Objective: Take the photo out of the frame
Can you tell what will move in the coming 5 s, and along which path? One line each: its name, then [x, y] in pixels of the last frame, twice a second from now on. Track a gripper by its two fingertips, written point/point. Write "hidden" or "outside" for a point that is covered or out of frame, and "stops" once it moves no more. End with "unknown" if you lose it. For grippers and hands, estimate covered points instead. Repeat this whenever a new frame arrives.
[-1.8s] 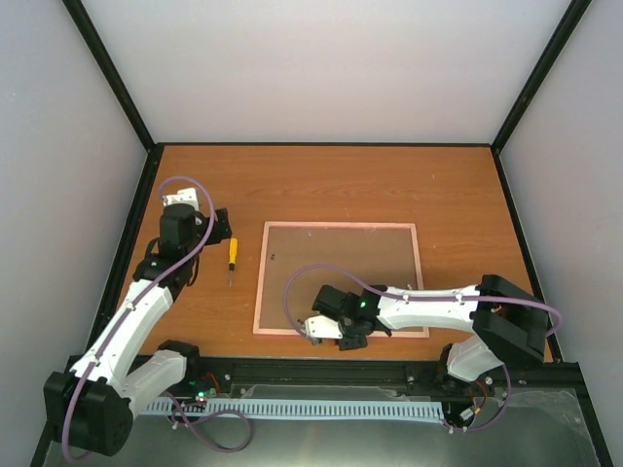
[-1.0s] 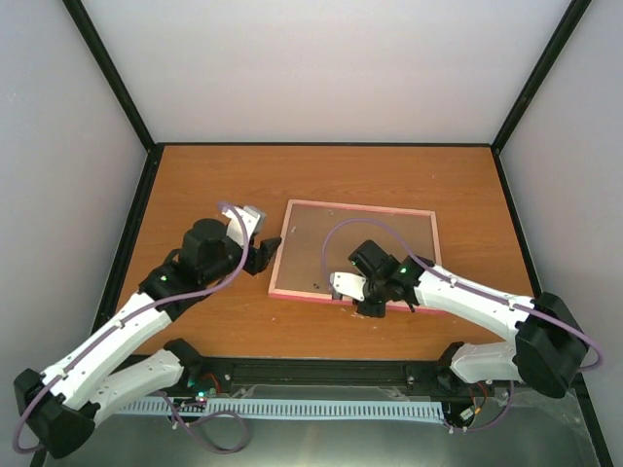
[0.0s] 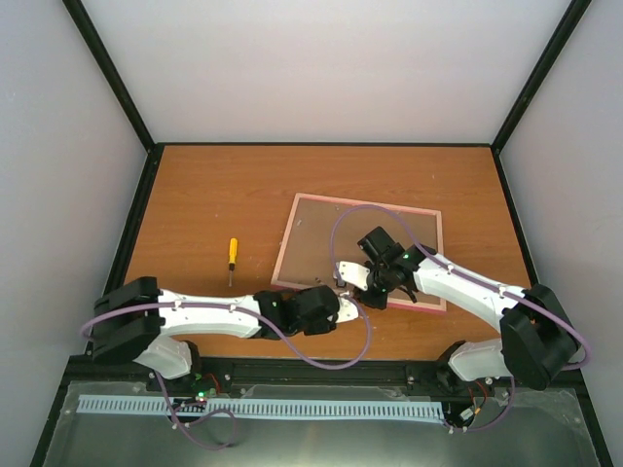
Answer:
pink picture frame: [362, 250] [366, 253] [366, 253] [369, 251] [368, 255] [369, 255] [366, 248] [363, 237] [351, 242] [346, 232] [330, 209]
autumn forest photo: hidden hidden hidden hidden hidden hidden hidden hidden hidden [345, 233] [329, 210]
cream mat board: hidden hidden hidden hidden hidden hidden hidden hidden hidden [345, 233] [329, 210]
brown backing board: [362, 250] [366, 253] [366, 253] [369, 251] [368, 255] [369, 255] [366, 247] [365, 235] hidden hidden hidden
robot's left gripper: [329, 292]/[334, 314] [341, 291]/[342, 308] [331, 295]/[333, 312] [340, 290]/[341, 305] [351, 286]/[351, 298] [353, 287]/[353, 293] [355, 279]/[355, 285] [358, 254]/[359, 262] [356, 238]/[359, 247] [354, 215]/[359, 223] [319, 175]/[326, 179]
robot's right gripper: [356, 297]/[356, 294] [360, 299]/[360, 296] [359, 298]/[359, 295] [358, 294]/[359, 291] [359, 299]/[359, 296] [360, 300]/[362, 292] [363, 264]/[373, 241] [384, 204]/[406, 181] [402, 184]/[429, 164] [415, 180]/[442, 162] [423, 172]/[452, 155]

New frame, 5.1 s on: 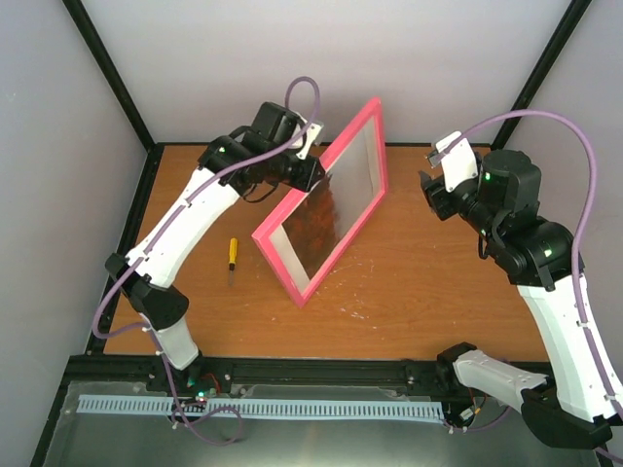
pink picture frame: [326, 204] [316, 211] [321, 232] [325, 248] [324, 257] [319, 267] [319, 267] [319, 267] [319, 267] [319, 264] [330, 248]
autumn forest photo: [326, 205] [316, 212] [321, 233] [325, 248] [324, 257] [318, 266] stops
cream mat board: [326, 205] [316, 212] [321, 233] [325, 248] [324, 257] [318, 266] stops
robot's left gripper: [314, 170]/[321, 173] [289, 177]/[295, 176] [280, 213]/[284, 211] [275, 239]/[278, 236] [267, 254]/[271, 250] [249, 268]/[263, 259] [243, 250]/[261, 243] [254, 262]/[272, 257] [257, 265]/[271, 262] [258, 267]/[265, 266] [260, 245]/[267, 243]
robot's right gripper: [423, 173]/[452, 156] [416, 184]/[442, 168] [397, 225]/[417, 214] [383, 238]/[399, 228] [378, 246]/[394, 237] [378, 248]/[394, 239] [380, 247]/[396, 240] [375, 250]/[392, 246] [371, 258]/[386, 255] [371, 259]/[376, 258] [379, 235]/[385, 234]

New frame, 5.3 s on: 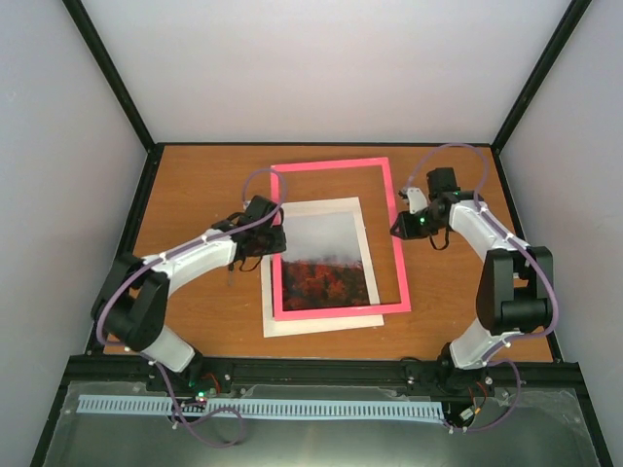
pink picture frame: [338, 236] [396, 237] [426, 236] [435, 235] stops
cream mat board: [317, 266] [328, 265] [332, 265] stops
robot's left gripper: [274, 242]/[282, 240] [331, 229]/[340, 228] [335, 230]/[350, 229] [310, 241]/[326, 242] [276, 268]/[296, 267] [283, 315]/[299, 312] [285, 343]/[301, 339] [296, 339]/[312, 334] [306, 322]/[321, 318] [294, 342]/[311, 337] [301, 333]/[318, 329]
robot's right gripper: [393, 233]/[399, 232] [448, 236]/[453, 236] [477, 231]/[481, 231] [484, 226]/[495, 226] [434, 215]/[449, 210] [363, 265]/[371, 256] [361, 273]/[369, 265] [361, 278]/[369, 270] stops

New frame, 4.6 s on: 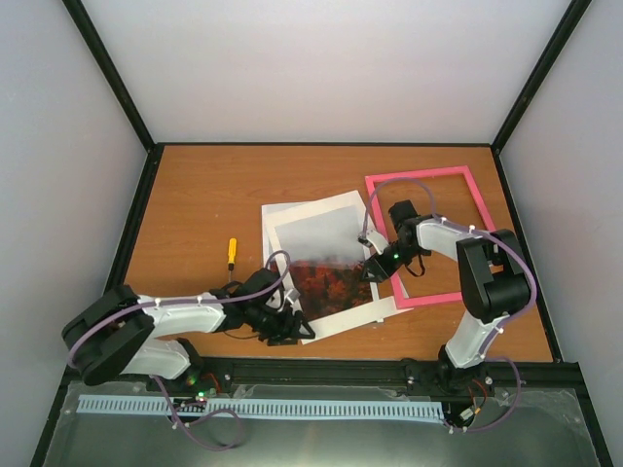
pink picture frame: [437, 234] [437, 234] [437, 234] [437, 234] [429, 228] [416, 218] [409, 214] [410, 215] [411, 217] [416, 227] [417, 228]
autumn forest photo: [317, 265] [318, 264] [319, 263] [319, 262] [316, 262] [299, 258] [290, 256] stops
cream mat board: [332, 265] [334, 261] [336, 258] [339, 255] [322, 234] [299, 210] [293, 200] [295, 203] stops
brown backing board: hidden hidden hidden [318, 265] [316, 265] [304, 262] [297, 260] stops
robot's left gripper: [298, 342]/[314, 337] [304, 327]/[320, 323] [302, 300]/[318, 295] [299, 270]/[307, 267] [292, 241]/[292, 241] [258, 199]/[258, 199] [253, 200]/[253, 200] [250, 211]/[258, 207] [232, 223]/[246, 216] [235, 249]/[249, 242] [236, 269]/[251, 261]
robot's right gripper: [360, 280]/[368, 272] [359, 280]/[367, 272] [359, 279]/[367, 272] [359, 279]/[367, 272] [364, 262]/[373, 252] [363, 255]/[373, 243] [369, 260]/[382, 245] [387, 278]/[396, 258] [396, 276]/[397, 269] [428, 297]/[428, 292] [351, 269]/[354, 252]

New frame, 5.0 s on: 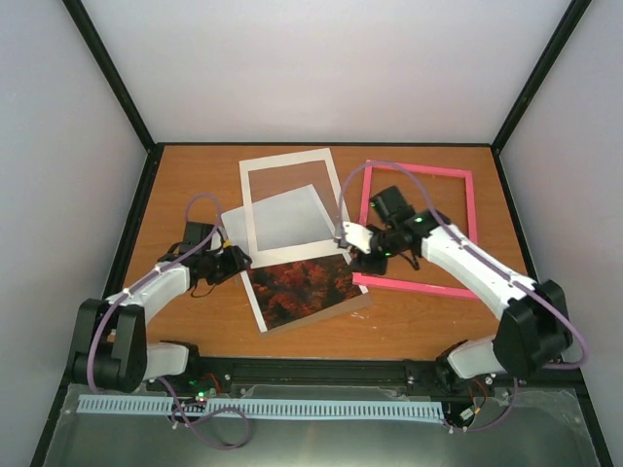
autumn forest photo: [290, 256] [290, 256] [290, 256] [292, 252] [293, 251] [293, 251] [293, 250] [293, 249] [287, 248] [258, 238] [215, 203]
robot's left gripper: [236, 269]/[251, 261] [235, 271]/[252, 262] [236, 264]/[252, 253] [239, 255]/[252, 245] [240, 249]/[251, 241] [245, 253]/[254, 246] [246, 247]/[250, 243] [246, 241]/[247, 240] [243, 236]/[243, 236] [219, 229]/[219, 229] [190, 186]/[190, 186]
robot's right gripper: [349, 269]/[352, 253] [329, 281]/[334, 266] [328, 281]/[333, 266] [329, 290]/[334, 276] [328, 295]/[333, 282] [328, 295]/[332, 282] [327, 295]/[332, 282] [327, 295]/[331, 282] [327, 294]/[331, 282] [330, 289]/[334, 275] [345, 271]/[352, 259]

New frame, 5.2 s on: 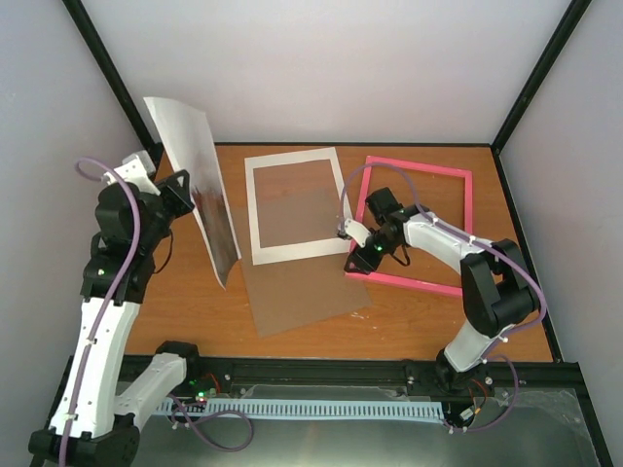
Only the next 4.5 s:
autumn forest photo: [201, 191] [252, 177] [316, 153] [335, 214] [324, 260] [317, 243] [313, 250] stops
robot's left gripper: [185, 173]/[185, 173] [242, 157]/[242, 157] [300, 88]/[300, 88] [289, 233]/[289, 233] [281, 238]/[281, 238] [271, 224]/[275, 220] [260, 232]/[271, 225] [250, 236]/[264, 228] [222, 193]/[249, 186] [188, 216]/[223, 203]
robot's right gripper: [347, 270]/[354, 257] [399, 219]/[413, 211] [433, 205]/[454, 201] [433, 209]/[454, 204] [425, 214]/[444, 208] [420, 219]/[438, 212] [417, 223]/[435, 217] [416, 223]/[434, 217] [427, 201]/[450, 193] [422, 216]/[457, 208]

